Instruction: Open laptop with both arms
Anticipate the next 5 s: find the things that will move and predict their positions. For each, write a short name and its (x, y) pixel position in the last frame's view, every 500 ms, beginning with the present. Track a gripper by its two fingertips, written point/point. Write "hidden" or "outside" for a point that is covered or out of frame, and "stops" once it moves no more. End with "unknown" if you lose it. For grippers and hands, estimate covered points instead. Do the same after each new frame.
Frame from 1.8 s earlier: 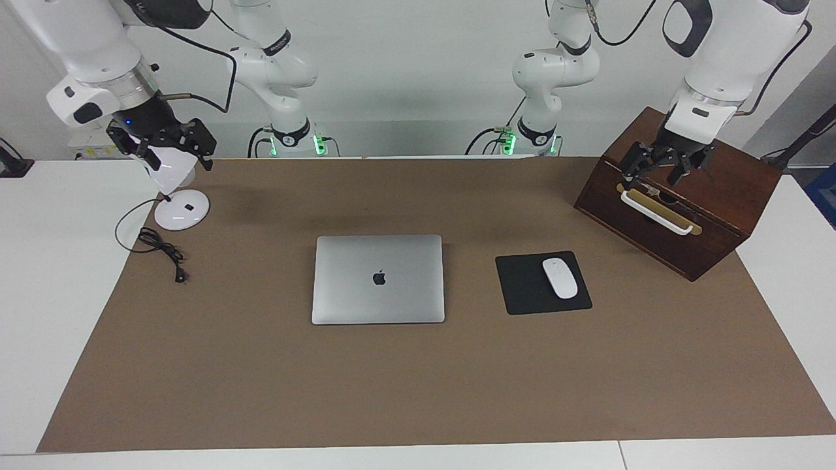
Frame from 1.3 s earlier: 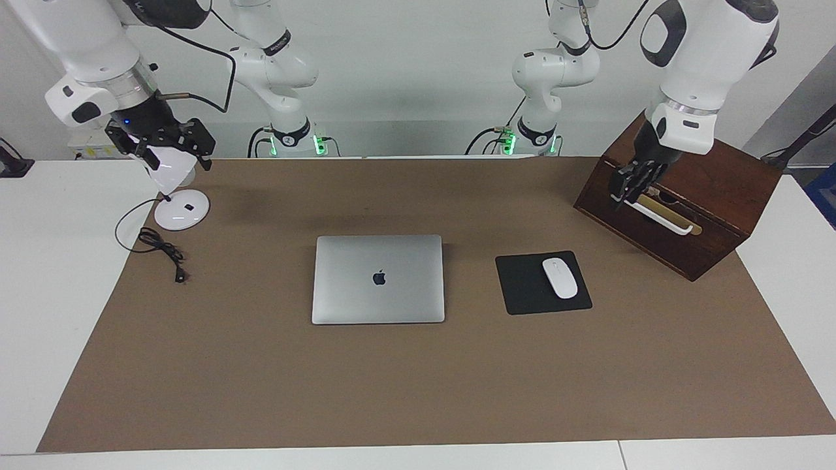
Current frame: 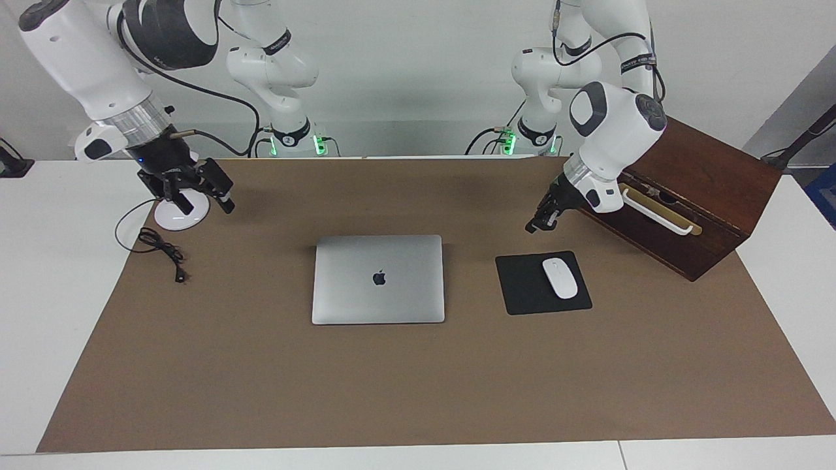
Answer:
robot's left gripper: (529, 231)/(529, 230) (511, 240)/(511, 239) (495, 245)/(495, 245) (479, 251)/(479, 251) (458, 253)/(458, 253) (443, 251)/(443, 251) (432, 254)/(432, 254) stops
robot's right gripper: (190, 211)/(229, 210) (247, 219)/(277, 220) (299, 222)/(322, 227) (342, 215)/(360, 224) (359, 215)/(375, 225) (357, 218)/(369, 229) (350, 220)/(363, 232) (340, 230)/(353, 242) (339, 232)/(351, 244) (337, 235)/(349, 248) (339, 238)/(350, 251)

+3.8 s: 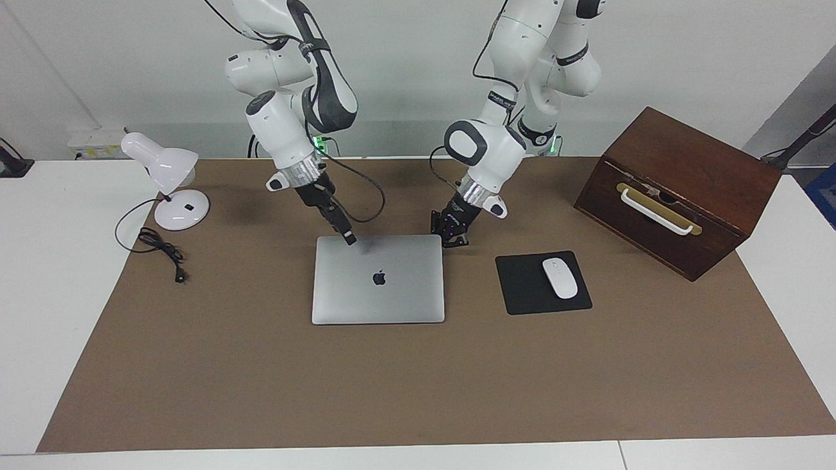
robot's right gripper: (340, 231)/(352, 243) (338, 233)/(350, 246) (338, 237)/(350, 250) (343, 236)/(355, 248) (347, 231)/(359, 243) (347, 231)/(359, 243) (347, 232)/(359, 246) (344, 235)/(357, 248) (343, 237)/(356, 249) (344, 239)/(357, 251) (339, 249)/(350, 260)

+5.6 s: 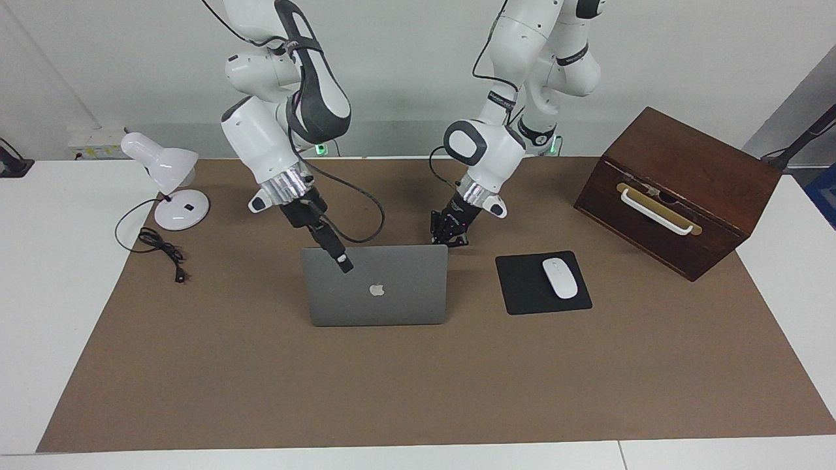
robot's left gripper: (431, 254)/(431, 254) (431, 254)/(431, 254) (431, 255)/(431, 254) (431, 255)/(431, 254) (431, 255)/(431, 254) (431, 255)/(431, 254) (433, 258)/(432, 257) (456, 273)/(456, 273) (493, 289)/(492, 289) (516, 297)/(504, 290) (547, 299)/(512, 283)
robot's right gripper: (337, 260)/(348, 270) (329, 269)/(339, 280) (326, 277)/(336, 288) (322, 286)/(332, 298) (323, 290)/(333, 302) (328, 278)/(340, 290) (333, 242)/(343, 252) (307, 220)/(319, 229) (257, 195)/(281, 199) (186, 185)/(228, 184) (157, 174)/(208, 173)

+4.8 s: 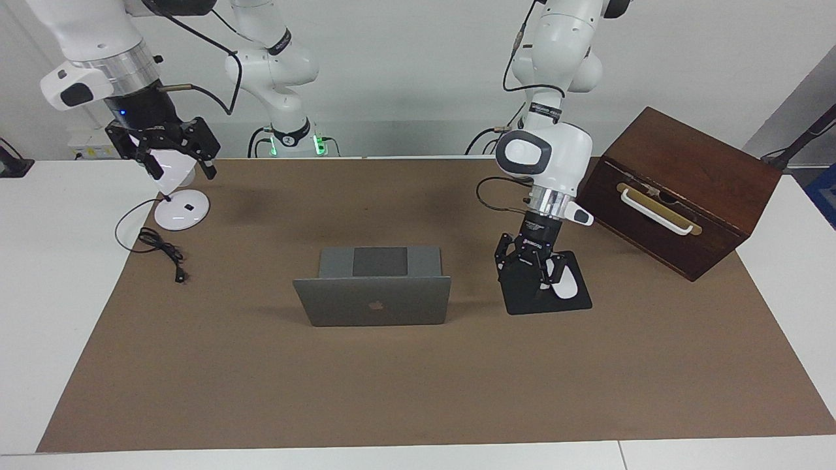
robot's left gripper: (535, 299)/(504, 284) (575, 305)/(540, 290) (593, 312)/(563, 295) (602, 314)/(590, 293) (599, 303)/(603, 281) (613, 281)/(628, 260) (625, 248)/(648, 230) (623, 216)/(650, 200) (626, 189)/(657, 178) (622, 161)/(658, 153) (621, 166)/(657, 160)

